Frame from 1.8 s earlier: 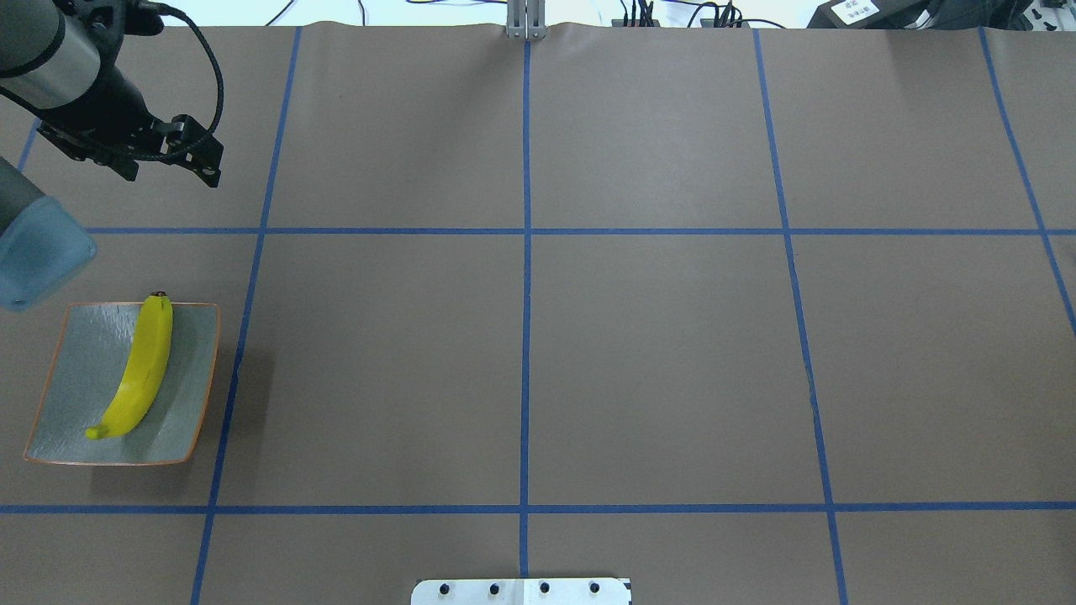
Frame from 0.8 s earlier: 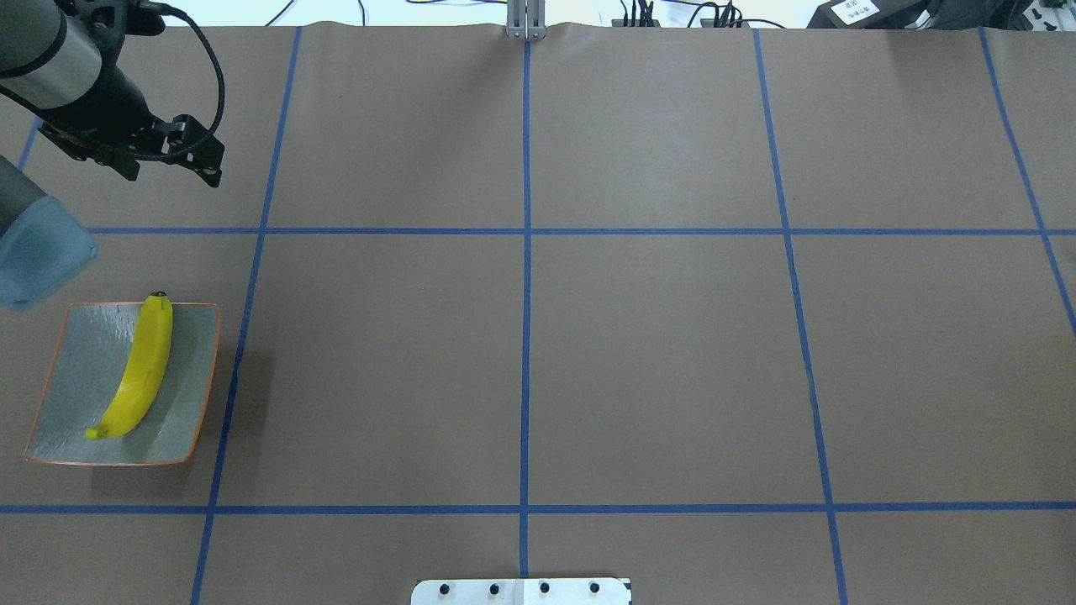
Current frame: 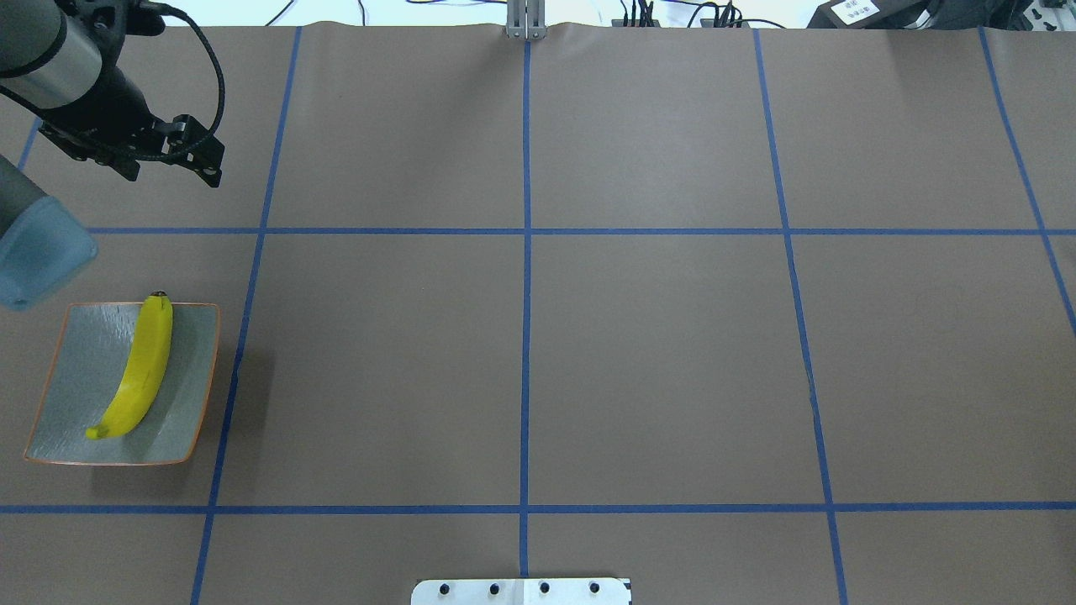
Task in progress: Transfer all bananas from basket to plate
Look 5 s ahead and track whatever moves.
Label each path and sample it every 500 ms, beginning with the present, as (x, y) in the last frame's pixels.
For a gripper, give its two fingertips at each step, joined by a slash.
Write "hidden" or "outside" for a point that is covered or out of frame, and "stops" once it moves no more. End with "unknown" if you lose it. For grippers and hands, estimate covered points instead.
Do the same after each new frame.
yellow banana: hidden hidden hidden hidden hidden hidden hidden hidden (920, 89) (847, 130) (734, 185)
robot's left gripper: (139, 174)/(215, 181) (139, 174)/(215, 181) (139, 174)/(215, 181) (139, 174)/(215, 181) (138, 174)/(214, 181) (138, 174)/(214, 181) (139, 175)/(214, 182) (151, 173)/(226, 178) (199, 170)/(270, 170) (256, 155)/(318, 149) (329, 165)/(378, 151)
robot's right gripper: outside outside outside outside outside outside outside outside (1041, 116)/(1071, 112) (844, 180)/(868, 172) (720, 248)/(747, 244)

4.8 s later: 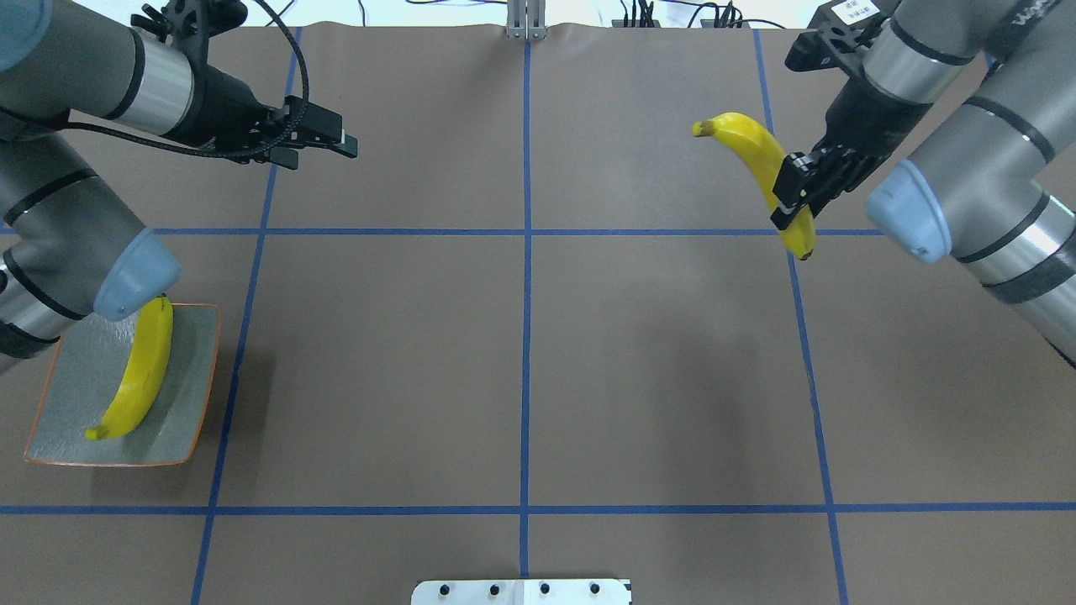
yellow banana: (768, 175) (688, 199) (611, 223) (565, 237) (553, 257) (544, 266) (540, 274) (535, 283) stops
robot's left gripper: (300, 160)/(354, 150) (357, 169)/(403, 152) (407, 194)/(446, 171) (462, 232)/(500, 211) (478, 236)/(515, 213) (490, 234)/(528, 210) (498, 236)/(538, 212) (509, 242)/(545, 218) (521, 238)/(544, 223) stops
robot's right gripper: (774, 225)/(799, 219) (660, 265)/(689, 264) (607, 273)/(636, 276) (559, 289)/(590, 294) (546, 309)/(577, 315) (539, 318)/(570, 323) (530, 328)/(562, 333) (523, 329)/(556, 334) stops

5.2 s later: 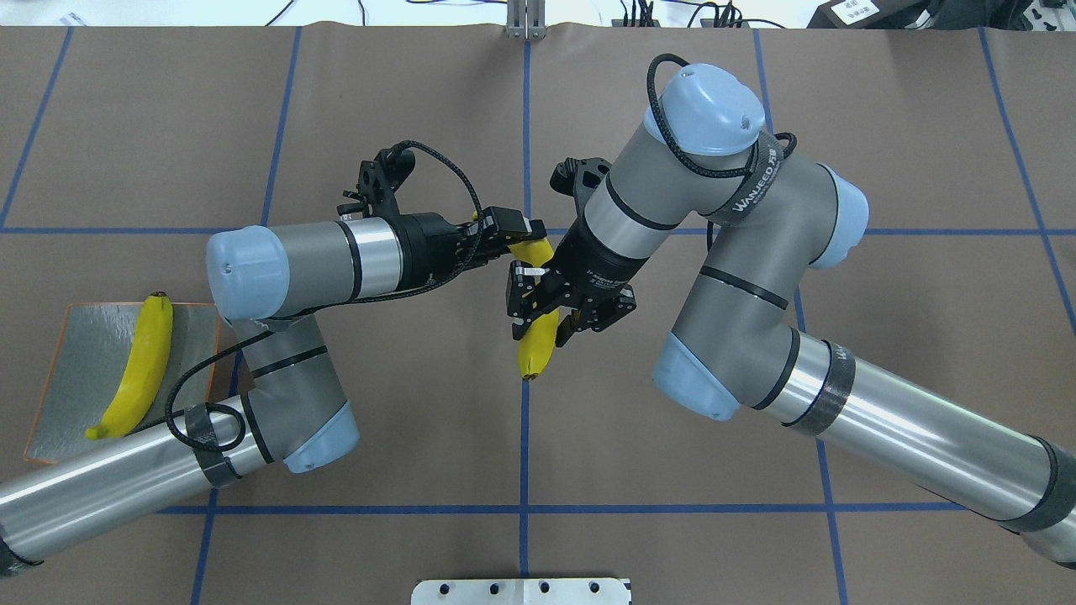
yellow banana: (531, 291) (531, 291) (484, 261) (431, 227) (255, 237) (78, 247) (55, 283) (68, 322) (80, 340) (90, 352) (97, 361)
robot's left gripper: (526, 240)/(543, 228) (525, 239)/(541, 228) (510, 228)/(528, 216) (413, 178)/(435, 166) (222, 180)/(250, 175) (73, 192)/(104, 196) (58, 227)/(90, 233) (87, 273)/(116, 280) (94, 290)/(123, 295) (108, 305)/(137, 309) (108, 308)/(137, 312)
robot's right gripper: (520, 335)/(554, 341) (507, 324)/(575, 336) (555, 255)/(622, 275) (657, 176)/(720, 205) (738, 150)/(799, 173) (768, 163)/(829, 180) (780, 171)/(840, 186) (784, 173)/(845, 188) stops

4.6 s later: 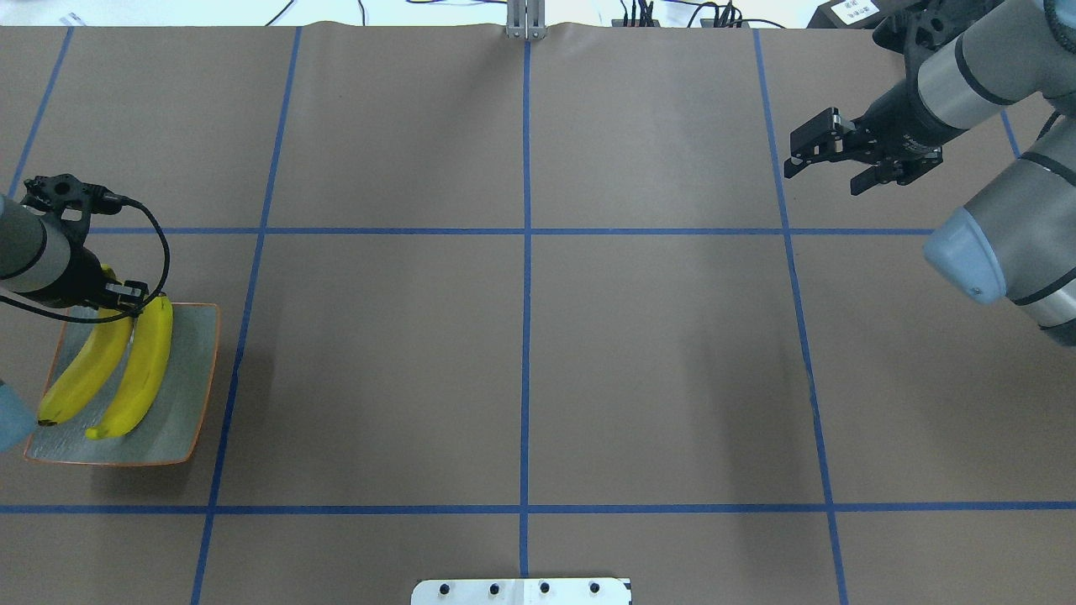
yellow banana: (92, 355) (99, 363) (105, 372) stops
robot's left gripper: (109, 306)/(138, 310) (106, 308)/(138, 313) (88, 296)/(157, 308) (83, 248)/(154, 257) (131, 199)/(202, 201) (166, 184)/(236, 182) (200, 181)/(270, 175) (227, 195)/(296, 189) (232, 196)/(301, 191) stops
robot's right gripper: (788, 174)/(849, 189) (787, 174)/(848, 189) (787, 173)/(848, 188) (798, 162)/(859, 178) (902, 151)/(963, 156) (1041, 166)/outside outside outside outside outside outside

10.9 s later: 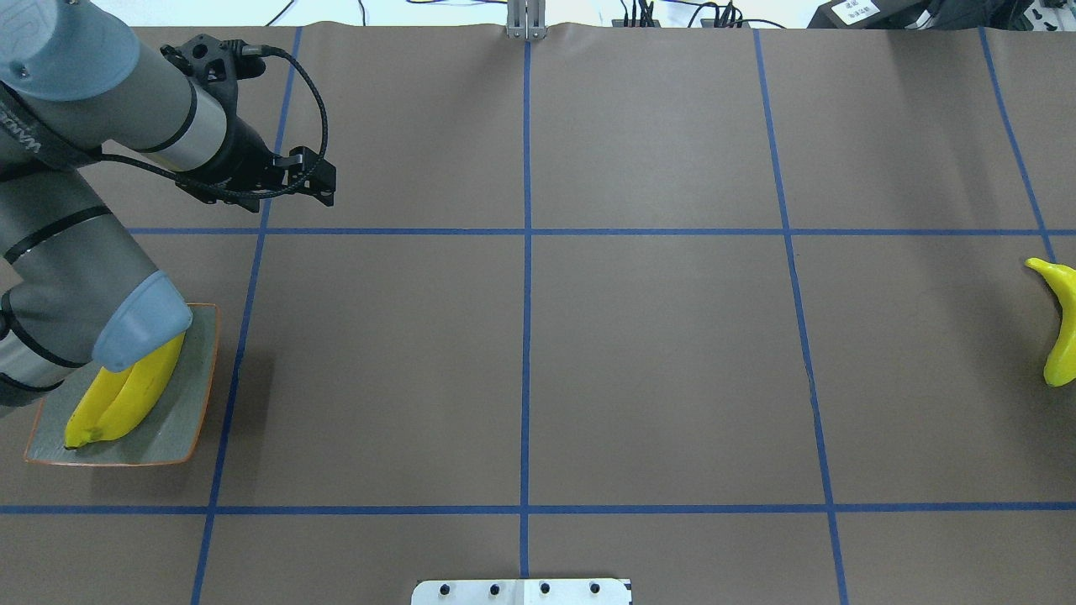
yellow banana: hidden hidden (827, 187) (769, 182) (747, 183) (733, 188) (709, 188) (677, 187) (640, 200) (603, 214) (572, 225)
robot's left gripper: (260, 205)/(328, 200) (306, 205)/(370, 191) (384, 215)/(444, 193) (430, 221)/(490, 198) (446, 234)/(505, 212) (449, 236)/(509, 214) (451, 237)/(511, 216) (491, 250)/(552, 227) (522, 251)/(585, 226) (531, 255)/(594, 231) (537, 267)/(596, 246)
robot's right gripper: outside (947, 120)/(981, 127) (810, 160)/(841, 167) (758, 150)/(788, 159) (735, 146)/(764, 155) (716, 152)/(745, 160) (706, 147)/(735, 154) (656, 148)/(686, 156) (590, 173)/(622, 181) (561, 184)/(594, 194) (557, 184)/(590, 194)

